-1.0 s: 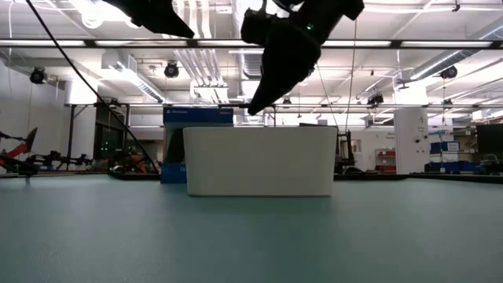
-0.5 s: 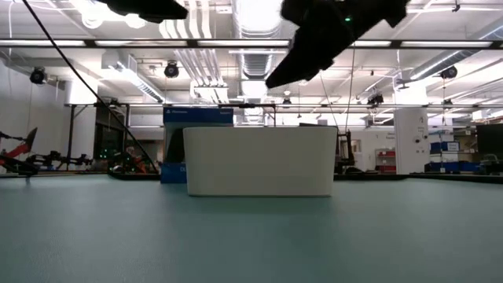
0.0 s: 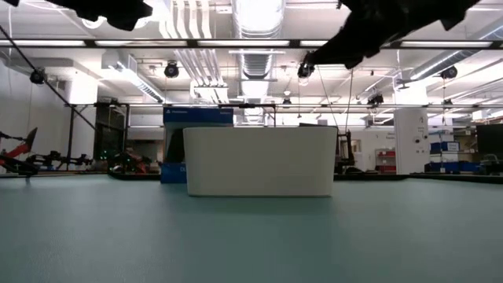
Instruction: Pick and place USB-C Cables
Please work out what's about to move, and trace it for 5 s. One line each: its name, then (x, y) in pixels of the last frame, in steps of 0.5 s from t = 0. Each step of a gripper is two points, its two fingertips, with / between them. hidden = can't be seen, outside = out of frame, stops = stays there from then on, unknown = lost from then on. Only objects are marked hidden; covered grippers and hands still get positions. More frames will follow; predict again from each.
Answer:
robot's left gripper: (155, 9)/(150, 7) (129, 5)/(125, 3) (114, 9)/(110, 6) (105, 6)/(101, 3) (107, 30)/(103, 27) (112, 44)/(108, 42) (116, 46)/(113, 43) stops
robot's right gripper: (309, 50)/(308, 51) (338, 43)/(337, 45) (353, 46)/(352, 48) (368, 51)/(368, 52) (388, 45)/(387, 47) (397, 53)/(396, 54) (395, 75)/(393, 76) (394, 79)/(392, 81) stops

